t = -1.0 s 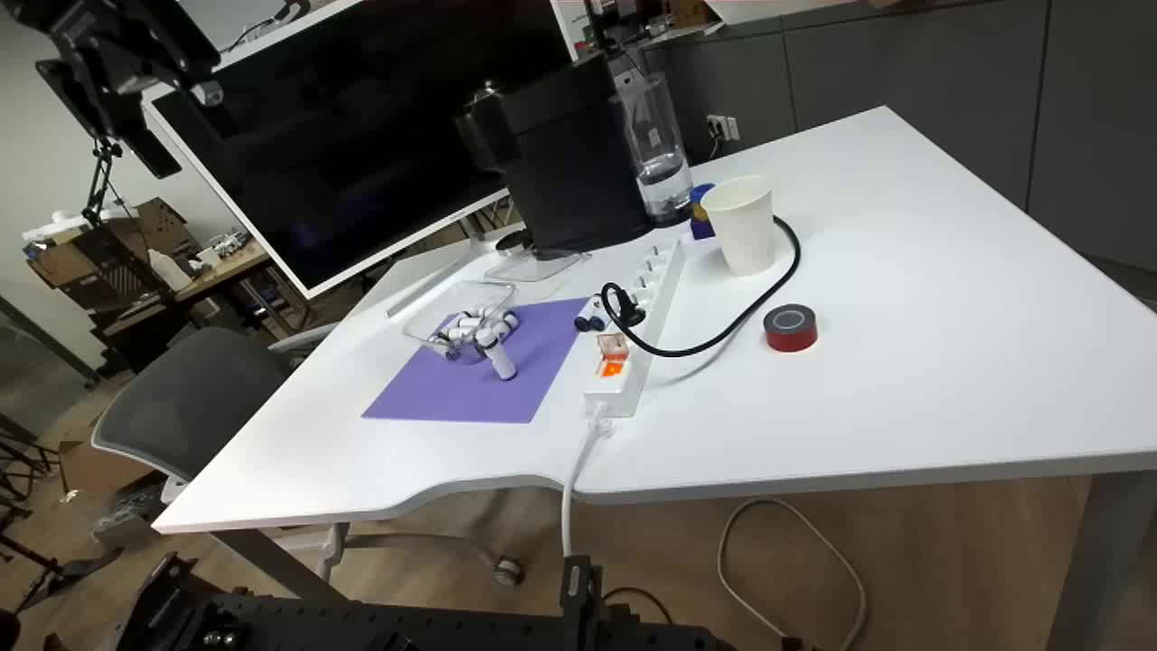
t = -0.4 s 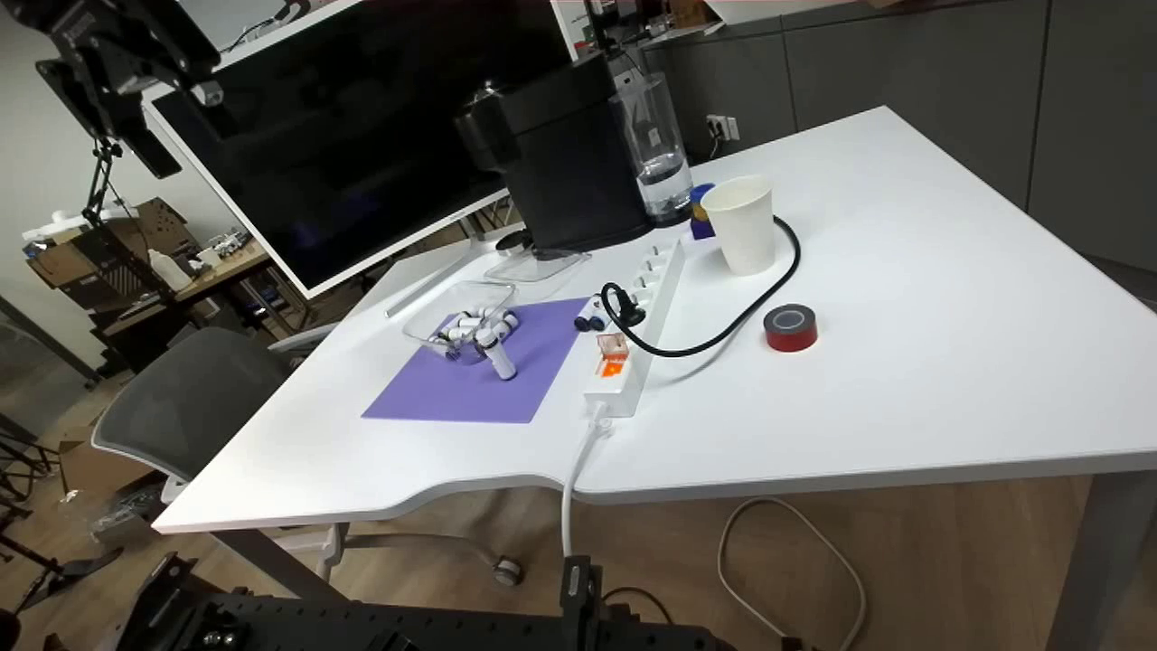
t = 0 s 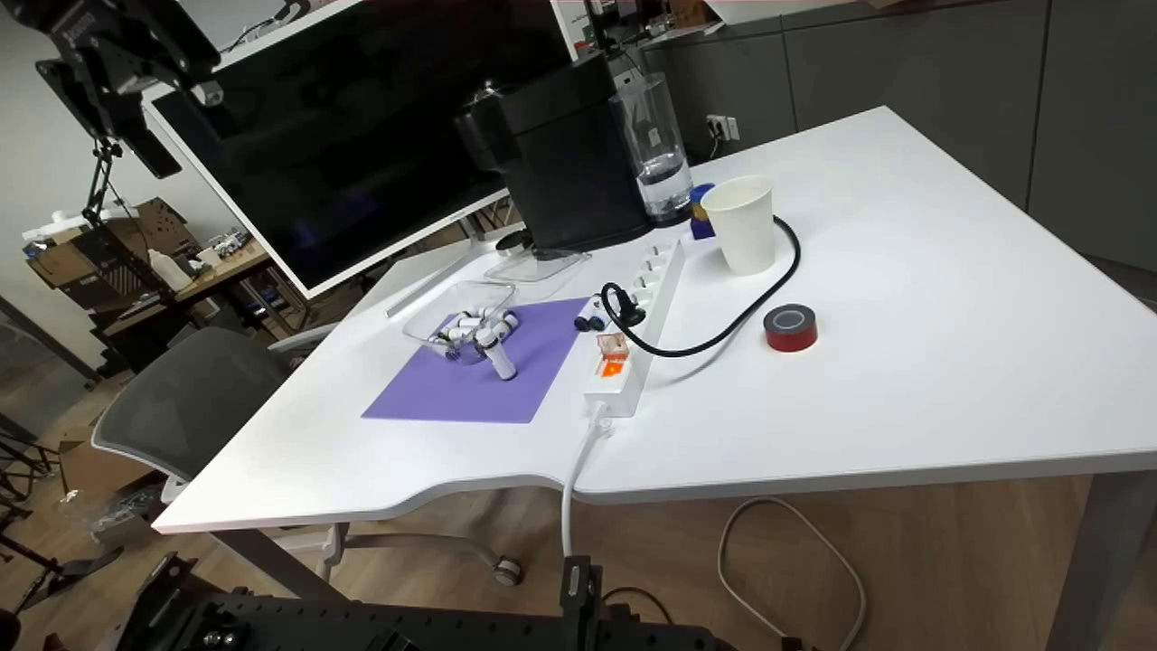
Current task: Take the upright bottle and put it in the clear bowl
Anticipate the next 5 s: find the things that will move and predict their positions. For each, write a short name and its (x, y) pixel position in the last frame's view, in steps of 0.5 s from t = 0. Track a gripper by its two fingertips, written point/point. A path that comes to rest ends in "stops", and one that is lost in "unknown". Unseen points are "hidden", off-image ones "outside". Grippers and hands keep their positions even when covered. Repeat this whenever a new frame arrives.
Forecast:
small white bottle with dark cap: (497, 356) (497, 356) (497, 356) (497, 356) (497, 356) (497, 356) (497, 356) (500, 356) (474, 318) (430, 264) (421, 270)
gripper: (231, 136)/(174, 171) (263, 123)/(208, 157) (353, 168)/(303, 194) (434, 222)/(385, 243) (481, 275)/(431, 292) (505, 313)/(456, 327) (513, 326)/(464, 339) (507, 346)/(483, 351) (490, 327)/(475, 331) (420, 252)/(405, 259) (400, 253)/(386, 259)

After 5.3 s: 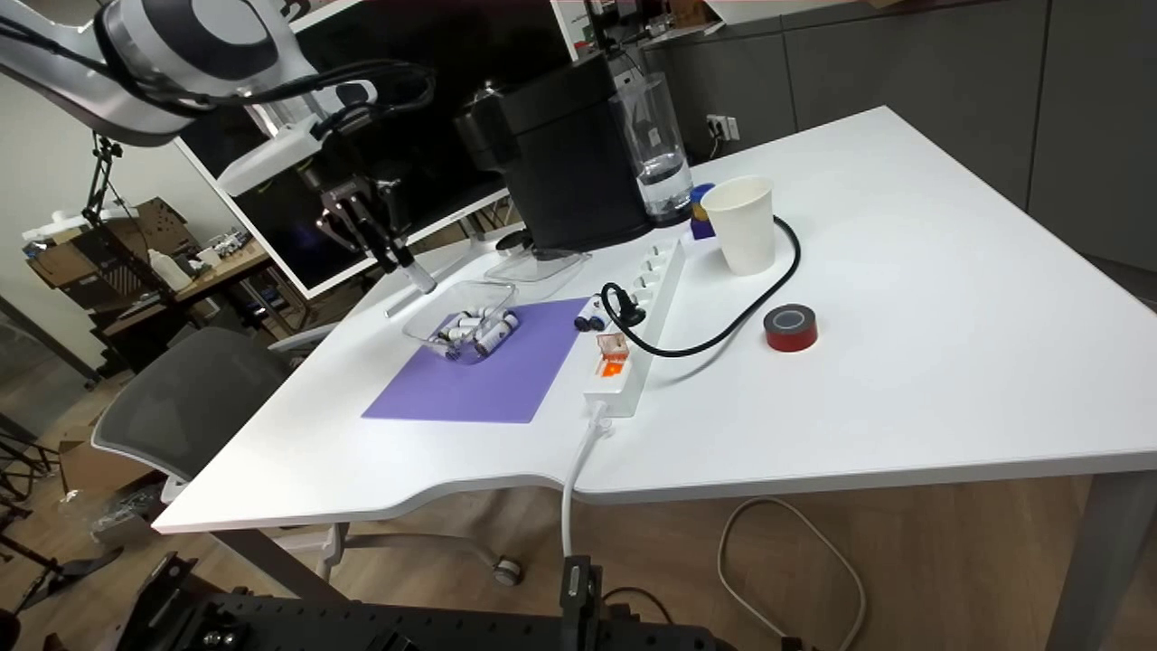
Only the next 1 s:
small white bottle with dark cap: (416, 273) (441, 314) (448, 330)
gripper: (410, 264)/(396, 269) (429, 281)/(414, 287) (437, 271)/(397, 285)

